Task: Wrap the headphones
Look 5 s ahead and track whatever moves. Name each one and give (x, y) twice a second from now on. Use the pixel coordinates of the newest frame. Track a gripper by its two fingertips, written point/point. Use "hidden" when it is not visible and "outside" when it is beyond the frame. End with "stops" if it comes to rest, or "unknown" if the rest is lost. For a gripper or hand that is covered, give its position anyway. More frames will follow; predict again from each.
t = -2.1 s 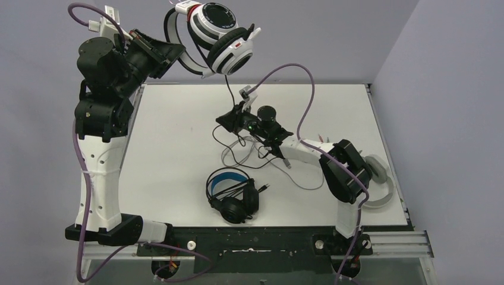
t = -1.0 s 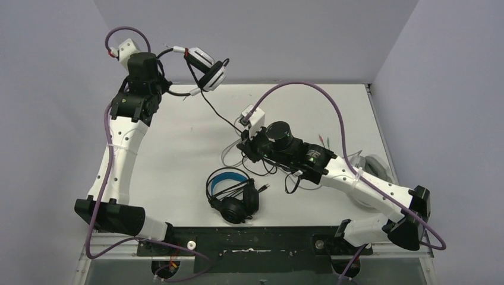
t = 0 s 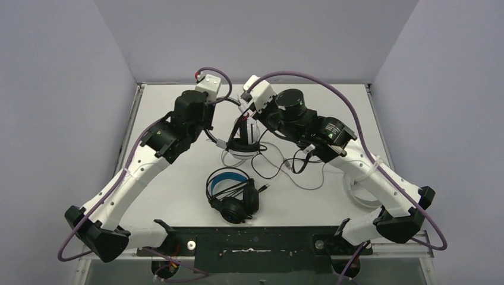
white and black headphones: (239, 131) (240, 139) (240, 132) (238, 126) (233, 122) (231, 119) (232, 119) (233, 117) (232, 118) (230, 117) (227, 116)
robot's left gripper: (207, 110)/(208, 111) (209, 120)/(211, 120) (210, 120)/(211, 120) (198, 111)/(200, 111) (198, 113)/(200, 113) (198, 113)/(199, 113) (199, 113)/(200, 113) (201, 114)/(203, 113) (199, 115)/(200, 114) (199, 115)/(200, 114) (193, 116)/(195, 115)
robot's right gripper: (259, 109)/(260, 107) (264, 105)/(266, 103) (262, 117)/(266, 113) (268, 120)/(283, 112) (291, 122)/(314, 113) (276, 123)/(295, 116) (282, 123)/(301, 113) (272, 134)/(281, 121) (264, 137)/(273, 126) (262, 139)/(268, 130) (277, 128)/(278, 127)

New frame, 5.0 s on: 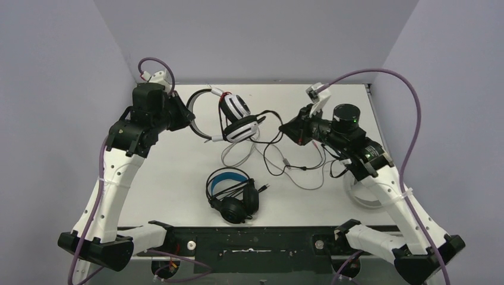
white and black headphones: (227, 116) (224, 114) (232, 100) (234, 92) (234, 85) (231, 74) (221, 56) (225, 69) (253, 130) (248, 149) (245, 141)
robot's left gripper: (192, 116)/(194, 115) (191, 115)/(192, 115) (201, 103)/(202, 103) (201, 94)/(202, 94) (201, 92)/(202, 91) (199, 81)/(200, 81) (184, 63)/(185, 62) (183, 68)/(184, 67) (222, 103)/(224, 103) (226, 121)/(227, 122) (213, 123)/(215, 123)
robot's right gripper: (281, 126)/(282, 126) (318, 130)/(320, 130) (297, 156)/(300, 156) (276, 140)/(292, 132) (239, 131)/(248, 121) (232, 134)/(238, 129) (246, 141)/(247, 140) (249, 153)/(250, 152) (275, 124)/(277, 123) (289, 119)/(292, 116) (275, 131)/(286, 122)

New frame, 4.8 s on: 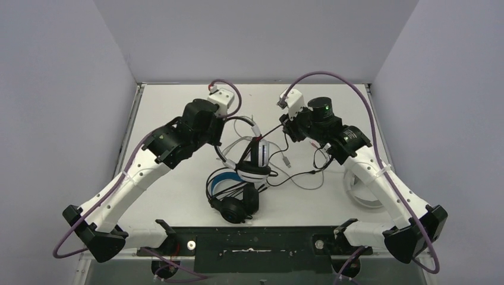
white and black headphones: (247, 153) (243, 124) (241, 112) (241, 106) (231, 94) (194, 56) (196, 69) (227, 93) (241, 130) (243, 145) (243, 132)
robot's left gripper: (220, 128)/(221, 129) (212, 116)/(213, 116) (209, 105)/(211, 104) (210, 103)/(211, 103) (201, 96)/(202, 96) (164, 70)/(165, 69) (160, 78)/(161, 77) (189, 94)/(190, 93) (211, 109)/(213, 109) (215, 125)/(216, 126) (211, 121)/(213, 121)
robot's right gripper: (284, 127)/(290, 122) (270, 135)/(286, 127) (270, 136)/(282, 127) (257, 117)/(265, 105) (253, 110)/(254, 109) (267, 154)/(267, 153) (270, 160)/(271, 159) (273, 146)/(274, 144) (281, 112)/(282, 110) (295, 98)/(296, 97) (279, 117)/(280, 117)

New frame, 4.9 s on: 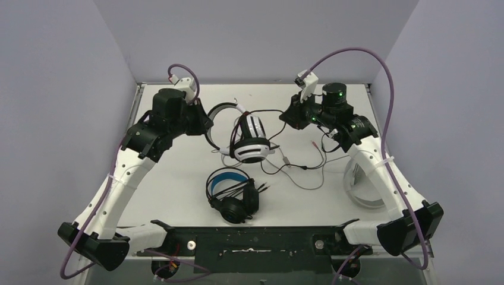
white and black headphones: (243, 135) (247, 118) (251, 101) (245, 81) (234, 63) (209, 54) (212, 81) (237, 116) (250, 148) (256, 152) (264, 128)
robot's left gripper: (211, 122)/(213, 122) (219, 112)/(220, 111) (222, 93)/(223, 93) (222, 84)/(223, 83) (199, 61)/(200, 60) (173, 60)/(174, 59) (172, 87)/(174, 86) (206, 106)/(207, 106) (228, 125)/(230, 125) (229, 132)/(231, 132) (236, 105)/(237, 105)
robot's right gripper: (280, 116)/(282, 116) (261, 119)/(262, 118) (248, 128)/(255, 126) (249, 138)/(260, 133) (253, 162)/(254, 161) (254, 176)/(255, 175) (257, 172)/(258, 171) (276, 138)/(277, 136) (288, 108)/(289, 107) (283, 126)/(285, 125) (264, 123)/(277, 118)

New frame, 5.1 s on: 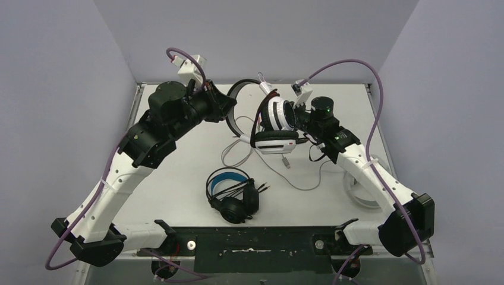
white and black headphones: (266, 120) (269, 106) (269, 103) (268, 99) (268, 99) (267, 99) (264, 99) (254, 89) (242, 78) (239, 88) (244, 132)
robot's left gripper: (234, 100)/(235, 100) (234, 92)/(236, 92) (234, 86)/(235, 86) (233, 84)/(235, 83) (232, 83)/(234, 83) (232, 83)/(233, 83) (228, 82)/(230, 82) (216, 77)/(217, 76) (196, 68)/(198, 67) (197, 78)/(198, 78) (217, 110)/(218, 110)
robot's right gripper: (262, 122)/(277, 117) (260, 129)/(275, 123) (256, 128)/(270, 122) (253, 136)/(265, 131) (259, 143)/(271, 135) (251, 150)/(262, 140) (247, 152)/(254, 145) (247, 147)/(248, 146) (244, 164)/(244, 163) (244, 168)/(245, 167) (260, 128)/(261, 127)

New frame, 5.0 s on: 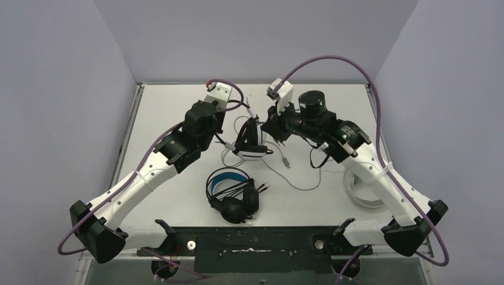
white and black headphones: (244, 135) (245, 146) (246, 148) (240, 141) (208, 125) (194, 127) (181, 130) (178, 132) stops
robot's left gripper: (217, 111)/(218, 111) (215, 126)/(216, 126) (219, 132)/(221, 132) (211, 129)/(213, 129) (175, 127)/(177, 126) (151, 132)/(152, 131) (150, 139)/(151, 138) (156, 144)/(157, 142) (151, 147)/(160, 138) (144, 118)/(159, 104) (215, 112)/(227, 105)
robot's right gripper: (262, 127)/(263, 126) (266, 126)/(267, 124) (262, 129)/(264, 126) (266, 135)/(280, 125) (284, 136)/(305, 125) (293, 148)/(316, 136) (292, 150)/(314, 140) (291, 149)/(313, 140) (290, 148)/(313, 140) (305, 138)/(329, 137) (373, 172)/(388, 195)

